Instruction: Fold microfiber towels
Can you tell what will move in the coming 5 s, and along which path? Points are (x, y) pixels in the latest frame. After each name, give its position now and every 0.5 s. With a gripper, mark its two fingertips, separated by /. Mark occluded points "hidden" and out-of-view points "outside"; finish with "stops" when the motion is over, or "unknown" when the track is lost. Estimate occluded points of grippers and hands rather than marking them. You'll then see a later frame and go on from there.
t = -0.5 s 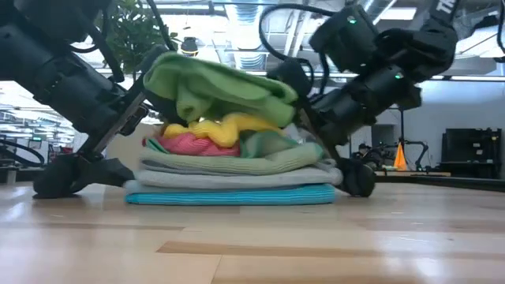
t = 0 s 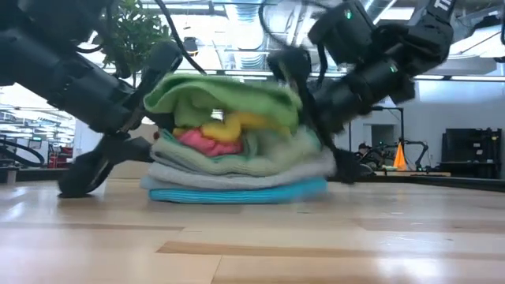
bright green towel: (223, 101) (233, 91) (242, 81) (248, 79) (250, 90) (252, 100) (257, 109) (261, 122) (262, 130) (261, 131) (261, 134)
stack of folded multicolored towels: (237, 161) (241, 141) (245, 121) (248, 115) (250, 127) (251, 139) (249, 153) (247, 159) stops
robot's left gripper: (196, 170)/(203, 160) (226, 107)/(230, 98) (227, 77)/(230, 71) (232, 132)/(237, 127) (229, 139)/(239, 131) (226, 142)/(242, 127) (215, 135)/(232, 123) (204, 132)/(222, 123) (222, 108)/(238, 97) (237, 127)/(251, 119) (231, 143)/(242, 140)
robot's right gripper: (254, 157)/(260, 167) (254, 81)/(258, 92) (247, 59)/(251, 67) (252, 119)/(256, 124) (257, 127)/(269, 140) (260, 124)/(277, 137) (274, 127)/(292, 135) (275, 129)/(292, 135) (286, 138)/(303, 137) (287, 137)/(304, 136) (309, 136)/(324, 129)

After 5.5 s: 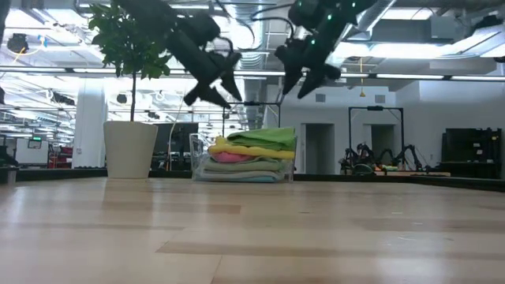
robot's left gripper: (231, 108)/(241, 101) (202, 35)/(204, 20) (150, 31)/(150, 16) (139, 93)/(139, 80) (138, 96)/(138, 84) stops
robot's right gripper: (285, 95)/(300, 98) (286, 58)/(299, 66) outside/(359, 22) (366, 59)/(367, 81) (369, 82)/(375, 101) stops

